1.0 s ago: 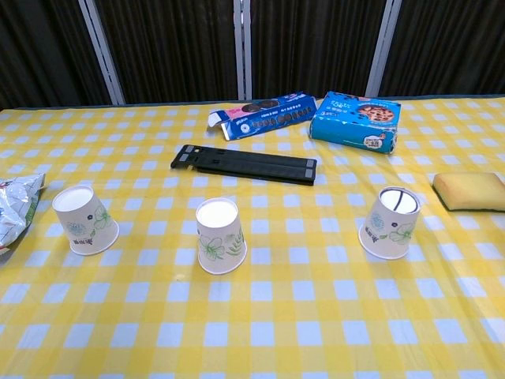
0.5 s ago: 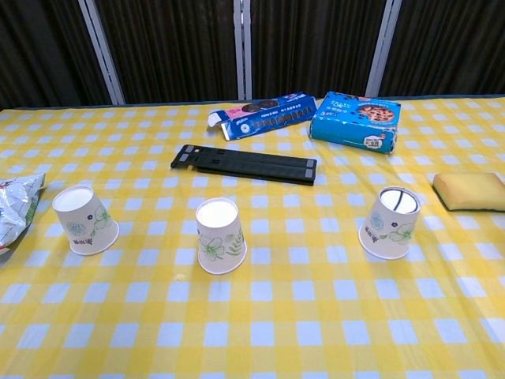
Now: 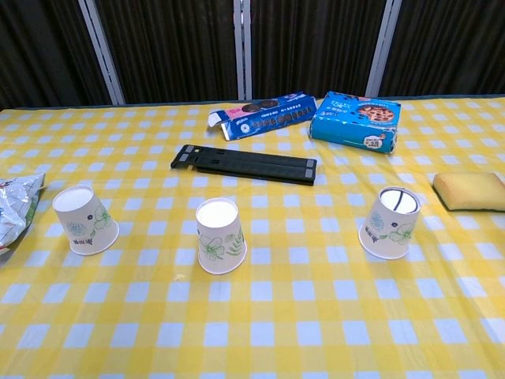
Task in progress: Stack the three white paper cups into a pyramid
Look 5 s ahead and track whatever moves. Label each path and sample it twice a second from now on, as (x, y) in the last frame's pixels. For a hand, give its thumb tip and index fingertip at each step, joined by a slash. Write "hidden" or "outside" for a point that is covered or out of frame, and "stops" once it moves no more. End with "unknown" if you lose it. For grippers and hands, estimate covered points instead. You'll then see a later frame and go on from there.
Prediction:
white paper cup with flower print: (85, 220) (85, 220) (84, 223) (88, 219) (107, 203) (180, 227) (209, 229) stops
white paper cup with green leaf print: (220, 235) (220, 235) (220, 235) (220, 235) (220, 235) (236, 235) (259, 231) stops
left robot hand: outside (17, 211)/(52, 159) (46, 225)/(80, 176) (69, 224)/(96, 190) (85, 209)/(113, 173) (162, 233)/(188, 197) (199, 235)/(230, 183) (174, 228)/(215, 140) outside outside outside
right robot hand: outside outside outside outside outside outside outside outside outside (456, 237)/(410, 172) (419, 225)/(386, 178)

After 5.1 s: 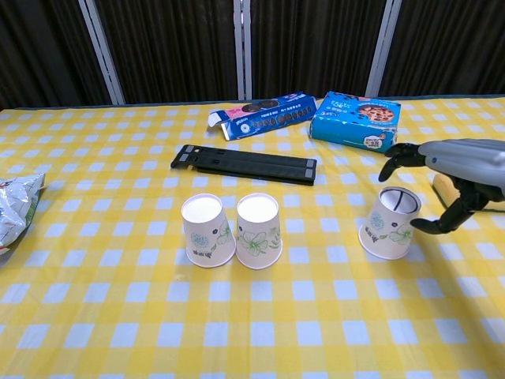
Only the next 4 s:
white paper cup with black line: (390, 223) (379, 216) (330, 170) (249, 145) (223, 175) (227, 180) (224, 185) stops
right robot hand: (411, 223)/(381, 179) (394, 216)/(373, 183) (348, 171)/(326, 133) (265, 144)/(241, 102) (233, 176)/(213, 136) (238, 182)/(217, 140) (248, 184)/(222, 128) (310, 152)/(275, 75) outside

